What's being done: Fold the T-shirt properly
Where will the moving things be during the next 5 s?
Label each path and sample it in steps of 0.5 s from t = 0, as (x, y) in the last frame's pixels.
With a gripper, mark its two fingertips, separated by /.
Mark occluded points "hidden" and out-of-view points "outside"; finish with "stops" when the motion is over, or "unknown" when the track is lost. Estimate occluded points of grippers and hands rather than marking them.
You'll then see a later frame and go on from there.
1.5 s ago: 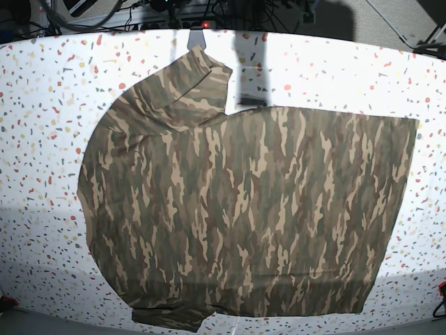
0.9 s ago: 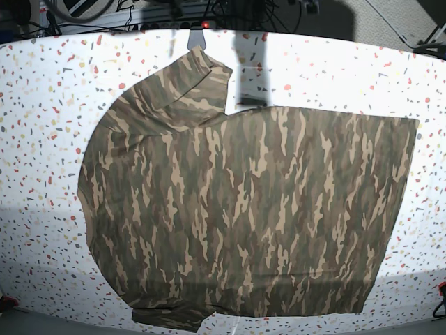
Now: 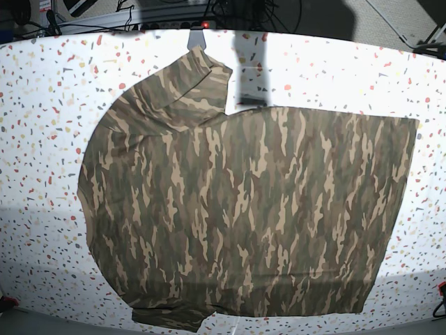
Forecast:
robot's left gripper: outside outside (349, 24)/(338, 17) (358, 75)/(351, 66) (385, 110)/(381, 97) (402, 126)/(397, 114) (403, 130)/(398, 118) (397, 121)/(396, 117) (397, 119)/(397, 118) (397, 119)/(397, 118) (389, 128)/(388, 127)
robot's right gripper: outside outside outside (139, 18)/(130, 29) (140, 26)/(128, 43) (140, 34)/(128, 50) (139, 34)/(127, 50) (135, 35)/(123, 50) (142, 43)/(131, 59) (136, 55)/(128, 72) (135, 67)/(128, 84)

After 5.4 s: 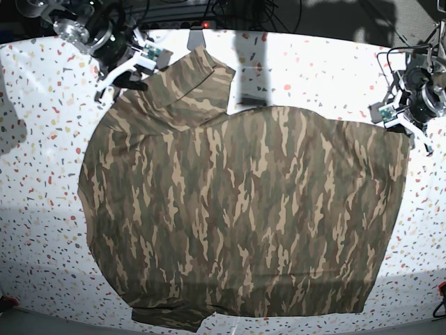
camouflage T-shirt: (233, 202) (233, 202) (232, 201) (228, 198) (227, 210) (226, 228) (226, 235) (227, 239) stops
robot's left gripper: (389, 128)/(389, 127) (390, 128)/(390, 127) (390, 128)/(390, 127) (401, 136)/(401, 135) (405, 159)/(405, 158) (403, 183)/(402, 182) (391, 203)/(390, 202) (385, 202)/(384, 202) (382, 200)/(382, 199) (382, 203)/(381, 203) (378, 205)/(374, 202)
robot's right gripper: (155, 67)/(149, 83) (157, 79)/(151, 95) (150, 101)/(150, 102) (136, 93)/(136, 94) (116, 128)/(115, 129) (129, 169)/(129, 170) (130, 192)/(129, 193) (132, 213)/(131, 214) (142, 216)/(141, 217) (141, 235)/(140, 236) (133, 225)/(123, 231)

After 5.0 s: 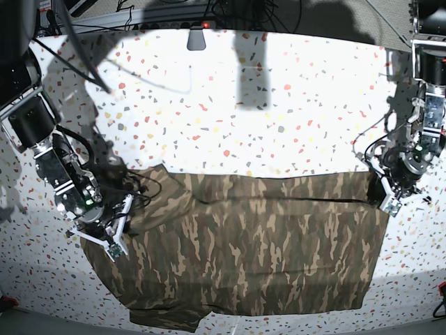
camouflage T-shirt: (226, 242) (226, 241) (226, 241) (226, 241) (226, 241) (226, 241) (226, 241) (226, 241) (226, 241) (226, 241) (222, 233)
robot's left gripper: (378, 205)/(374, 202) (404, 210)/(393, 205) (382, 180)/(375, 171) (378, 180)/(373, 170) (376, 172)/(375, 171) (371, 171)/(370, 171) stops
robot's right gripper: (133, 225)/(123, 231) (122, 239)/(106, 248) (122, 211)/(108, 224) (115, 208)/(101, 221) (114, 207)/(100, 221) (107, 153)/(96, 170) (103, 150)/(91, 165) (101, 160)/(89, 175) (102, 149)/(94, 165) (92, 155)/(91, 157) (65, 156)/(65, 157)

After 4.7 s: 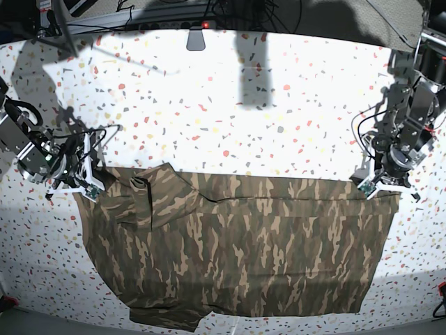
camouflage T-shirt: (226, 241) (220, 227) (214, 213) (224, 190) (232, 168) (234, 154) (235, 149) stops
robot's left gripper: (370, 171)/(369, 171) (358, 167)/(358, 166) (375, 143)/(374, 142) (390, 116)/(390, 116) (400, 85)/(400, 85) (399, 73)/(399, 72) (398, 65)/(397, 65) (403, 75)/(392, 63) (392, 94)/(379, 82) (405, 154)/(389, 147) (420, 194)/(406, 192)
robot's right gripper: (91, 156)/(90, 157) (49, 148)/(49, 149) (60, 130)/(59, 131) (71, 109)/(70, 110) (78, 80)/(77, 81) (76, 63)/(75, 64) (75, 61)/(74, 62) (76, 57)/(71, 64) (78, 105)/(70, 112) (93, 152)/(85, 154) (104, 191)/(97, 192)

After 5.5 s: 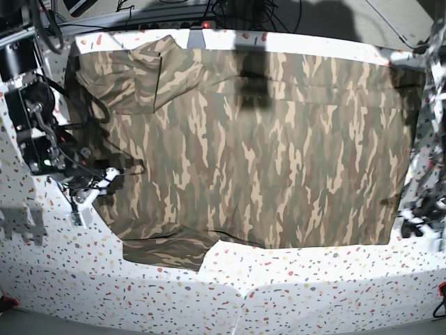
camouflage T-shirt: (235, 149) (235, 149) (235, 149) (235, 149) (234, 149) (234, 149) (234, 149) (234, 149) (232, 152) (229, 159) (236, 170)
robot's left gripper: (416, 232)/(404, 233) (408, 232)/(397, 233) (404, 207)/(393, 208) (388, 203)/(385, 203) (388, 209)/(387, 209) (382, 208)/(381, 208) (382, 207)/(382, 207) (382, 207)/(382, 208) (381, 208)/(380, 208) (374, 226)/(374, 226) (400, 237)/(399, 237)
robot's right gripper: (121, 200)/(114, 201) (123, 200)/(116, 201) (109, 198)/(103, 199) (104, 198)/(98, 199) (106, 214)/(99, 216) (111, 243)/(95, 245) (120, 226)/(104, 228) (121, 215)/(112, 216) (113, 224)/(113, 224) (124, 246)/(124, 247) (134, 262)/(133, 262)

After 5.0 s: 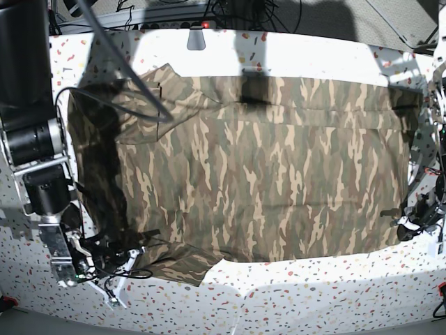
camouflage T-shirt: (236, 170) (242, 164) (246, 156) (248, 147) (241, 133) (236, 130) stops
robot's left gripper: (400, 237)/(399, 237) (410, 227)/(410, 227) (411, 211)/(410, 211) (428, 201)/(428, 202) (433, 168)/(432, 168) (424, 129)/(424, 129) (422, 121)/(421, 121) (438, 129)/(420, 129) (427, 132)/(410, 132) stops
robot's right gripper: (134, 262)/(133, 262) (130, 246)/(129, 246) (108, 231)/(107, 232) (106, 212)/(105, 212) (80, 189)/(79, 189) (84, 155)/(83, 155) (84, 155)/(83, 156) (100, 166)/(78, 173) (155, 233)/(133, 239) (158, 240)/(137, 243) (164, 223)/(148, 224)

